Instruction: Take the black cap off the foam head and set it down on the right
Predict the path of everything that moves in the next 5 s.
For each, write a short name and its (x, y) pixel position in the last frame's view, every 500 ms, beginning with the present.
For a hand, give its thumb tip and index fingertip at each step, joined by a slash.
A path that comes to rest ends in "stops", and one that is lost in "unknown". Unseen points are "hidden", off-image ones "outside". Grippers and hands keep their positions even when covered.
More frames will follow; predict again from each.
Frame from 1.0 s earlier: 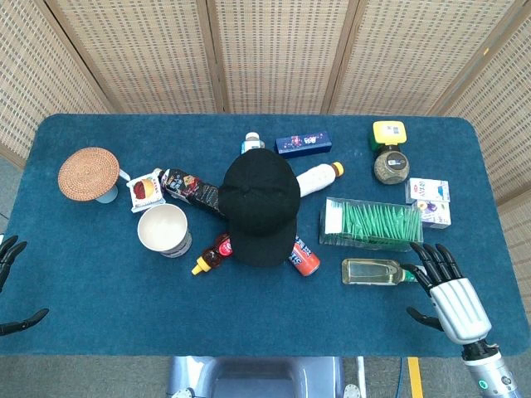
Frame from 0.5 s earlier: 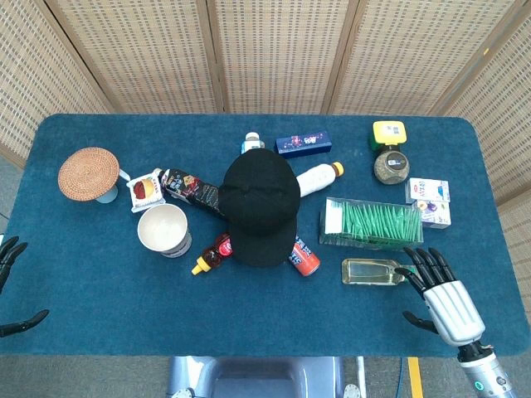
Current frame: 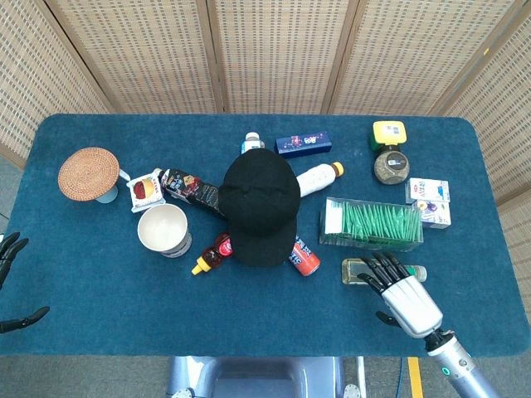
black cap: (260, 206) (260, 206) (260, 206) (260, 206) (259, 204) (258, 204) (255, 202) (255, 200) (252, 188) (252, 176) (253, 169)
white bottle with yellow lid: (314, 180) (314, 180) (314, 180) (314, 180) (314, 180) (314, 180) (314, 180) (314, 180) (312, 176) (309, 170) (306, 166)
right robot hand: (377, 313)/(358, 275) (332, 302)/(306, 272) (292, 290)/(270, 278) (265, 272)/(253, 269) (259, 265)/(246, 258) (256, 262)/(244, 261) (251, 260)/(240, 260) (248, 255)/(237, 254) (241, 241)/(230, 238) (234, 224)/(223, 221) (227, 209)/(215, 206)

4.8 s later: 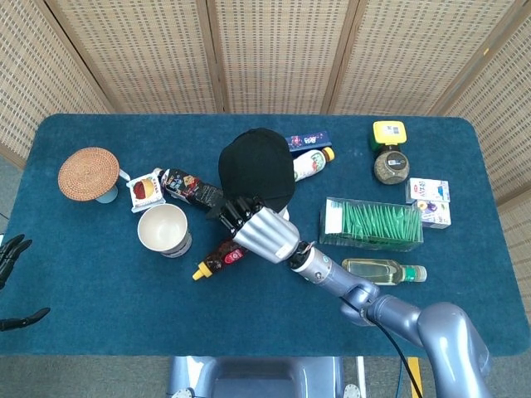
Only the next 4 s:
black cap: (254, 172) (251, 163) (258, 147) (290, 108) (343, 90) (394, 113) (375, 154) (344, 182) (344, 182)
orange soda can: hidden (293, 256) (272, 286) (253, 306) (241, 318) stops
right robot hand: (231, 216)/(220, 213) (221, 199)/(208, 196) (215, 177)/(203, 170) (241, 136)/(231, 127) (296, 111)/(286, 99) (361, 123)/(352, 109) (369, 158)/(358, 137) (364, 192)/(356, 157) (368, 205)/(367, 168)

